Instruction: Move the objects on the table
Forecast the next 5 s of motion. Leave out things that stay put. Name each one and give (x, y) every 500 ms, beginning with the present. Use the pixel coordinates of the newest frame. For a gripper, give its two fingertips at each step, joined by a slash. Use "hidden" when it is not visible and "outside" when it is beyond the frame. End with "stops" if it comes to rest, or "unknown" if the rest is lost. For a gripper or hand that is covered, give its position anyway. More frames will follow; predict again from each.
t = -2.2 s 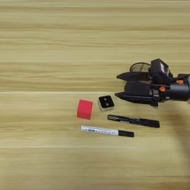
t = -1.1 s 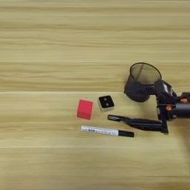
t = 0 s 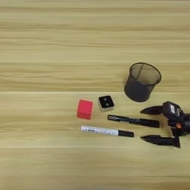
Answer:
black marker: (134, 121) (134, 120) (133, 118) (131, 112) (122, 108) (103, 112) (82, 116) (61, 119) (48, 122) (46, 125) (46, 128)
robot gripper: (140, 112)/(140, 137) (139, 113)/(139, 131) (138, 115)/(138, 125) (135, 109)/(135, 117) (126, 105)/(125, 113) (108, 109)/(107, 118) (87, 112)/(87, 121) (67, 115)/(66, 124) (54, 118)/(53, 127) (52, 119)/(51, 128) (51, 117)/(50, 132)

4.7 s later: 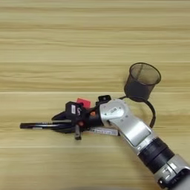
black marker: (46, 126) (46, 130) stops
red cube: (83, 108) (83, 110) (85, 111) (85, 111) (84, 112) (83, 114) (82, 116) (81, 115) (79, 110) (77, 105) (54, 111)
robot gripper: (51, 119)/(51, 129) (51, 116)/(50, 134) (53, 108)/(49, 136) (60, 86)/(54, 117) (73, 79)/(66, 109) (78, 87)/(72, 116) (82, 94)/(78, 123) (83, 97)/(79, 123) (80, 97)/(76, 118) (77, 97)/(73, 113) (54, 102)/(51, 119)

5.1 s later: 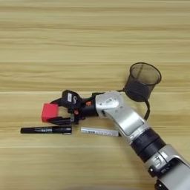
red cube: (50, 113) (42, 115) (43, 113) stops
robot gripper: (49, 104)/(46, 121) (42, 106)/(39, 122) (46, 104)/(42, 123) (43, 86)/(35, 113) (50, 58)/(35, 86) (82, 47)/(67, 71) (98, 60)/(84, 86) (107, 76)/(94, 100) (108, 86)/(92, 107) (109, 89)/(93, 107) (108, 89)/(93, 104)

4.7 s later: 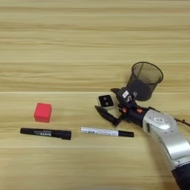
small black and silver box: (106, 103) (103, 100) (101, 97) (92, 98) (80, 105) (77, 111) stops
robot gripper: (110, 89)/(95, 106) (106, 88)/(93, 103) (102, 87)/(91, 100) (92, 88)/(82, 102) (78, 96)/(69, 111) (76, 101)/(67, 118) (76, 95)/(64, 116) (84, 71)/(69, 95) (112, 50)/(96, 75) (140, 30)/(124, 56) (158, 27)/(144, 53)

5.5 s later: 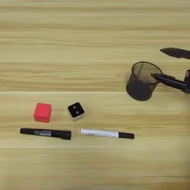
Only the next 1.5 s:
robot gripper: (160, 50)/(151, 74) (164, 58)/(156, 82) (165, 66)/(157, 89) (165, 70)/(157, 93)

